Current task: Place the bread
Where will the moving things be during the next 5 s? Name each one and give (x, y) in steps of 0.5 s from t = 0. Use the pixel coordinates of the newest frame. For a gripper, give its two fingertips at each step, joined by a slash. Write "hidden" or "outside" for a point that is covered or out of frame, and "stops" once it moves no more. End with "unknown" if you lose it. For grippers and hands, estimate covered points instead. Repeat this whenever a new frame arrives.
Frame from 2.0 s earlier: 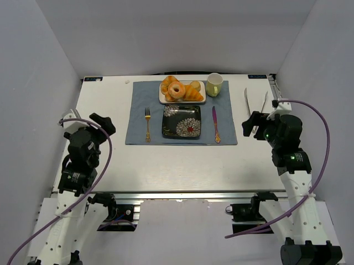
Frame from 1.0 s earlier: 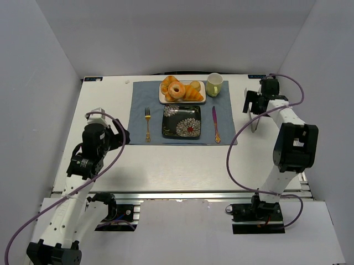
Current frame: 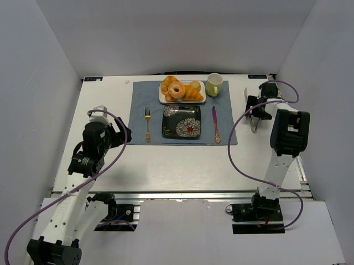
metal tongs: (255, 109) (255, 109) (260, 101) (244, 100) (204, 100) (191, 93) (191, 95) (191, 95) (194, 88) (198, 111) (193, 127)
bagel: (176, 89) (176, 89) (176, 89) (176, 89) (176, 89) (176, 89) (176, 89) (176, 89) (177, 82) (179, 105) (174, 123)
robot's left gripper: (111, 134)/(130, 129) (111, 134)/(129, 130) (111, 135)/(129, 129) (111, 127)/(129, 119) (109, 131)/(126, 123) (111, 131)/(128, 124) (112, 132)/(129, 125) (111, 132)/(128, 125) (111, 133)/(128, 125) (109, 134)/(127, 127) (109, 136)/(127, 128)
robot's right gripper: (247, 116)/(262, 118) (249, 114)/(259, 115) (255, 104)/(266, 108) (235, 104)/(245, 105) (198, 107)/(207, 105) (188, 97)/(197, 93) (190, 99)/(196, 97) (191, 100)/(194, 98) (192, 94)/(196, 92) (200, 114)/(203, 112) (193, 132)/(196, 130)

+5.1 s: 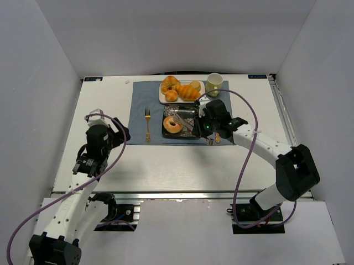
metal tongs: (192, 129) (193, 130) (195, 121) (199, 103) (202, 98) (211, 101) (210, 100) (212, 101) (212, 104) (213, 105) (212, 102)
striped croissant: (189, 93) (189, 93) (189, 93) (189, 93) (189, 93) (189, 93) (189, 93) (189, 93) (189, 93) (188, 92) (188, 85)
robot's right gripper: (193, 133)/(196, 131) (191, 135)/(197, 133) (192, 132)/(199, 129) (194, 101)/(201, 97) (202, 102)/(209, 97) (210, 107)/(217, 102) (211, 106)/(217, 101) (212, 107)/(219, 101) (211, 111)/(218, 105) (212, 109)/(215, 106) (214, 102)/(217, 100)

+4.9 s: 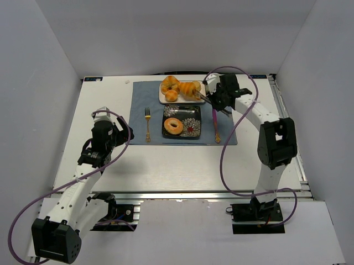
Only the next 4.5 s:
metal tongs: (212, 103) (212, 99) (212, 128) (211, 130) (212, 121) (236, 106) (249, 111) (253, 116) stops
striped croissant: (189, 89) (186, 75) (188, 111) (188, 117) stops
robot's right gripper: (213, 106)/(215, 105) (213, 105)/(216, 103) (211, 133)/(214, 132) (208, 136)/(214, 132) (208, 129)/(216, 124) (228, 112)/(238, 109) (249, 110)/(259, 111) (247, 124)/(258, 126) (250, 115)/(267, 120) (239, 138)/(254, 143)

